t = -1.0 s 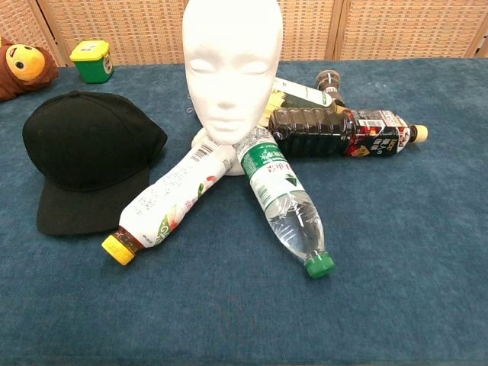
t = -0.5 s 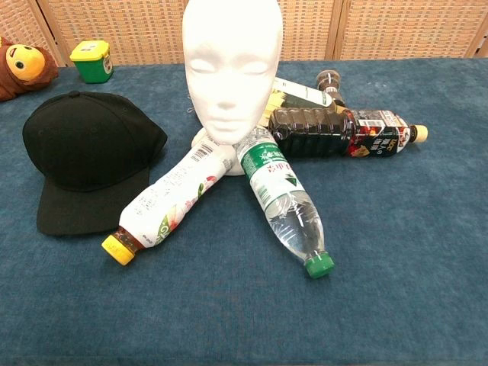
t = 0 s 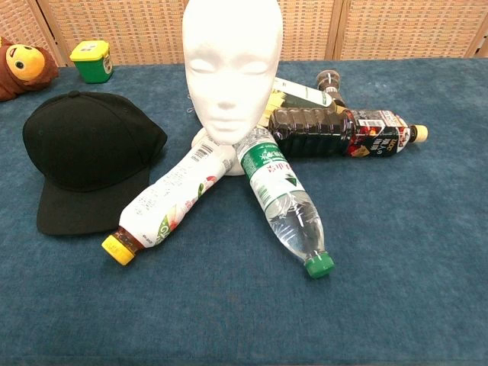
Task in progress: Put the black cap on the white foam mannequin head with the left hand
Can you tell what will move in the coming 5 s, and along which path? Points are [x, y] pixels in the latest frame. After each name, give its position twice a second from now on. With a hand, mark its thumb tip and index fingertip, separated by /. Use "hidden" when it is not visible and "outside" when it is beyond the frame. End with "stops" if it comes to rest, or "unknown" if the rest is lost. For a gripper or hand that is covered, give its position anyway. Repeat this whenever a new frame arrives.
black baseball cap: [90, 159] [90, 159] [90, 159] [90, 159] [90, 159] [96, 148] [108, 117] [113, 102] [107, 90] [101, 58] [137, 9]
left robot hand: outside outside [27, 232]/[7, 206] [62, 240]/[38, 221] [77, 240]/[55, 222] [94, 223]/[72, 206] [101, 163]/[78, 147] [99, 131]/[79, 113] [88, 107]/[73, 88] [70, 61]/[56, 38] outside

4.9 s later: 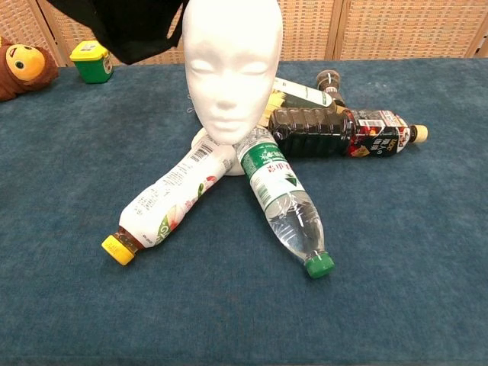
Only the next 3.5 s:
black baseball cap: [126, 11] [181, 2] [217, 2] [215, 4] [209, 15] stops
left robot hand: outside outside outside [178, 5]/[168, 0] [169, 19]/[157, 0] [162, 33]/[145, 0] [98, 42]/[80, 0] outside

